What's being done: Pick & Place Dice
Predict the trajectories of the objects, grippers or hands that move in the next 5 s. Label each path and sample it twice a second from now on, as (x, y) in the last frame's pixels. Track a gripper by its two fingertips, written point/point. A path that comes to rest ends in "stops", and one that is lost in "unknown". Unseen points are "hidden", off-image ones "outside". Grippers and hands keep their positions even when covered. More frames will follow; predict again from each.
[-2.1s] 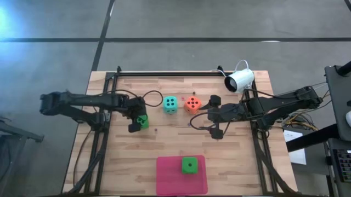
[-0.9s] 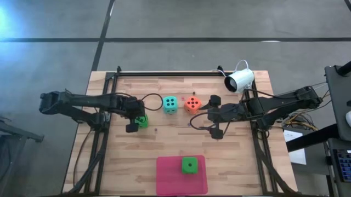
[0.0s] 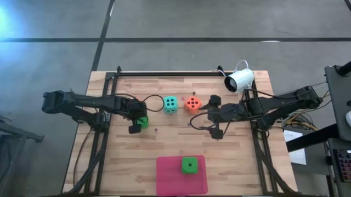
green die: (141, 120) (142, 120) (142, 121) (150, 120) (158, 134) (165, 150) (172, 159) (172, 160) (172, 159) (174, 163) (175, 166)
robot's left gripper: (140, 114)/(141, 127) (140, 115)/(141, 128) (140, 116)/(142, 127) (148, 114)/(150, 126) (158, 127)/(159, 141) (164, 145)/(164, 160) (171, 153)/(171, 168) (171, 154)/(170, 169) (171, 151)/(170, 167) (174, 157)/(174, 173) (176, 161)/(176, 177)

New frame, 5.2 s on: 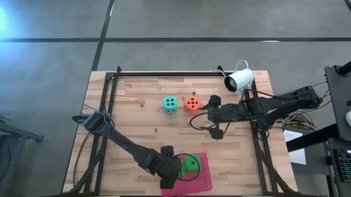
robot's right gripper: (200, 127)/(199, 110) (200, 127)/(199, 110) (200, 127)/(199, 110) (200, 127)/(199, 110) (199, 127)/(199, 110) (198, 127)/(197, 110) (199, 131)/(196, 114) (201, 138)/(197, 122) (210, 163)/(203, 146) (199, 170)/(193, 154) (190, 180)/(182, 165)

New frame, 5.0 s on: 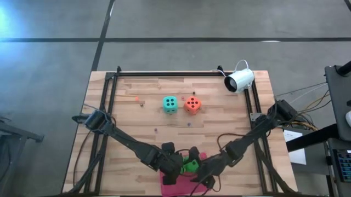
robot's left gripper: (176, 156)/(177, 172) (177, 156)/(178, 173) (177, 156)/(178, 173) (177, 156)/(178, 173) (177, 156)/(178, 172) (177, 156)/(178, 172) (178, 155)/(179, 171) (179, 154)/(180, 171) (179, 154)/(180, 171) (176, 152)/(176, 169) (168, 142)/(169, 159)
robot's right gripper: (190, 180)/(182, 165) (187, 178)/(180, 163) (189, 178)/(181, 164) (186, 179)/(178, 164) (185, 179)/(177, 164) (186, 177)/(179, 163) (184, 178)/(176, 164) (185, 178)/(177, 163) (187, 177)/(179, 162) (188, 177)/(180, 163) (193, 168)/(188, 151)

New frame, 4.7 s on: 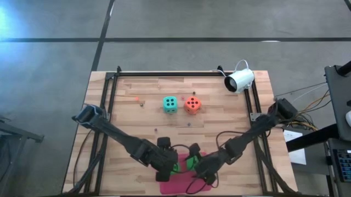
robot's left gripper: (173, 151)/(173, 168) (165, 138)/(166, 154) (156, 132)/(158, 148) (149, 126)/(151, 142) stops
robot's right gripper: (192, 176)/(184, 161) (194, 160)/(191, 143) (193, 145)/(194, 129) (187, 122)/(195, 109) (191, 104)/(201, 96) (189, 107)/(198, 98) (186, 108)/(194, 99) (188, 107)/(196, 98) stops

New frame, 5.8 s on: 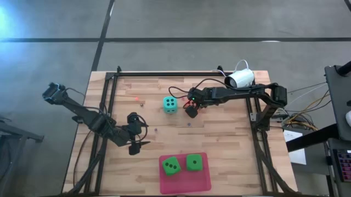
orange die: (193, 105) (193, 104) (193, 104) (195, 115) (200, 142) (198, 152) (196, 159) (195, 161) stops
robot's right gripper: (190, 109)/(196, 101) (189, 108)/(196, 101) (190, 106)/(197, 98) (193, 119)/(198, 108) (200, 148)/(201, 135) (199, 159)/(199, 145) (197, 166)/(197, 152) stops

